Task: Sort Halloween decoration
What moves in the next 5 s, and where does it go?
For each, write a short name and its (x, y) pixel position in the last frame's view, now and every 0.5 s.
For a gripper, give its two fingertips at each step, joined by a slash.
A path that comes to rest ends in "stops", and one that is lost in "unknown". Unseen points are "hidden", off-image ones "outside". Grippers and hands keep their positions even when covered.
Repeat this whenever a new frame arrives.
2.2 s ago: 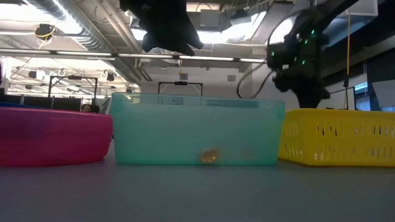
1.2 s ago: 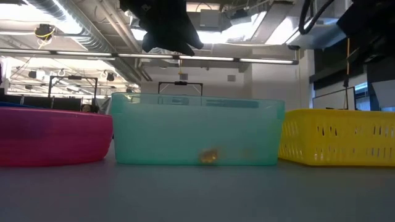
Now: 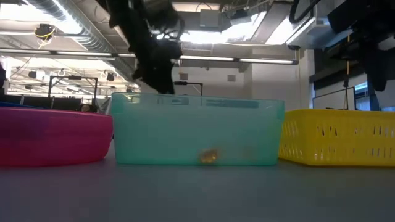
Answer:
robot's left gripper: (168, 96)/(173, 95) (153, 108)/(157, 106) (138, 127)/(139, 126) (134, 129)/(135, 129) (135, 130)/(136, 130) (131, 142)/(132, 142) (132, 142)/(132, 143) (132, 142)/(132, 142) (134, 142)/(134, 142) (134, 142)/(135, 142) (136, 132)/(136, 132)
robot's right gripper: outside/(382, 90) outside/(363, 85) (389, 78)/(358, 85) (388, 78)/(358, 86) (388, 78)/(358, 86) (388, 78)/(358, 86) (387, 78)/(357, 85) (387, 78)/(357, 85) (387, 78)/(357, 85) (387, 78)/(357, 85) (377, 81)/(350, 86)

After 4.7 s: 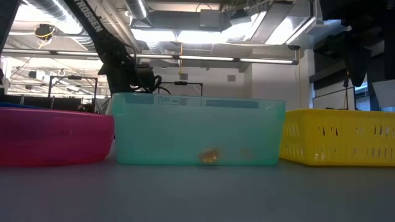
small purple decoration: hidden hidden (112, 88) (84, 70) hidden hidden hidden hidden hidden hidden hidden
robot's left gripper: (135, 141)/(135, 141) (135, 120)/(135, 120) (107, 91)/(107, 91) (72, 78)/(72, 78) (63, 80)/(61, 73) (110, 83)/(112, 69) (164, 72)/(173, 57) (171, 80)/(181, 70) (171, 79)/(181, 69) stops
robot's right gripper: (387, 78)/(357, 85) (362, 84)/(338, 87) (318, 91)/(303, 91) (264, 81)/(258, 81) (257, 78)/(253, 78) (257, 78)/(253, 78) (257, 78)/(253, 78) (265, 87)/(262, 85) (281, 108)/(276, 109) (293, 132)/(284, 131) (292, 135)/(282, 133)

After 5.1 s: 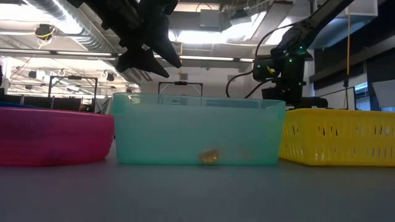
small purple decoration: hidden hidden hidden hidden hidden hidden hidden hidden (107, 24) (67, 28) hidden
robot's left gripper: (170, 77)/(179, 67) (170, 77)/(179, 67) (170, 77)/(179, 67) (170, 77)/(179, 66) (170, 77)/(179, 66) (170, 77)/(179, 66) (171, 75)/(179, 66) (151, 48)/(156, 36) (148, 41)/(153, 29) stops
robot's right gripper: (292, 135)/(281, 133) (293, 148)/(282, 146) (292, 148)/(286, 148) (291, 149)/(287, 148) (289, 147)/(285, 146) (284, 144)/(280, 144) (244, 114)/(240, 115) (182, 61)/(178, 60) (116, 34)/(113, 32) (78, 50)/(76, 47) (78, 50)/(76, 45)

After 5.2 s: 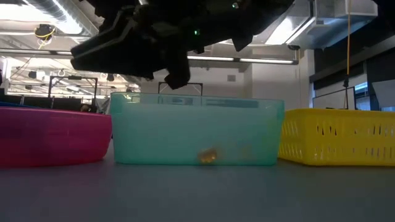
robot's left gripper: (148, 41)/(153, 30) (153, 43)/(160, 32) (181, 50)/(186, 41) (186, 87)/(192, 81) (166, 122)/(168, 122) (159, 126)/(160, 127) (153, 143)/(154, 145) (149, 145)/(150, 146) stops
robot's right gripper: (82, 62)/(82, 54) (133, 27)/(128, 27) (226, 56)/(215, 60) (280, 64)/(269, 68) (296, 80)/(288, 82) (292, 85)/(284, 87) stops

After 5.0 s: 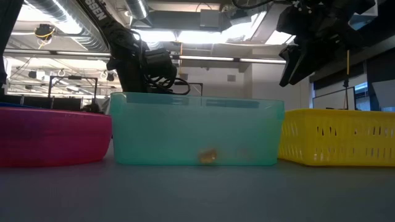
robot's left gripper: (151, 147)/(151, 147) (176, 128)/(177, 128) (235, 72)/(236, 71) (277, 52)/(278, 51) (282, 89)/(283, 88) (278, 92)/(287, 84) (257, 69)/(264, 61) (194, 80)/(197, 76) (162, 110)/(159, 108) (165, 130)/(159, 131) (164, 139)/(156, 139)
robot's right gripper: (290, 83)/(281, 85) (289, 83)/(281, 85) (285, 80)/(277, 82) (283, 79)/(275, 81) (282, 78)/(275, 80) (279, 76)/(271, 78) (277, 75)/(270, 77) (275, 73)/(268, 75) stops

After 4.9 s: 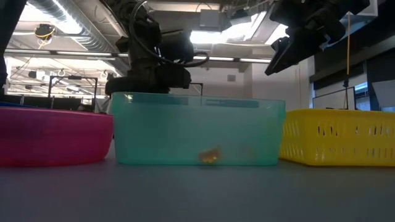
small orange decoration: hidden hidden hidden hidden hidden hidden (193, 80) (187, 62) (196, 151) stops
robot's left gripper: (164, 139)/(156, 139) (163, 142)/(155, 143) (162, 150)/(154, 151) (159, 150)/(155, 151) (159, 147)/(156, 147) (170, 121)/(167, 121) (201, 81)/(199, 76) (196, 64)/(193, 57) (199, 72)/(200, 63) (203, 77)/(207, 71) (210, 77)/(217, 72)
robot's right gripper: (273, 71)/(267, 74) (273, 71)/(267, 74) (273, 71)/(267, 74) (273, 71)/(267, 74) (273, 71)/(267, 74) (273, 71)/(267, 73) (273, 70)/(266, 73) (272, 70)/(266, 73) (270, 68)/(264, 71) (267, 65)/(261, 69) (267, 65)/(261, 69)

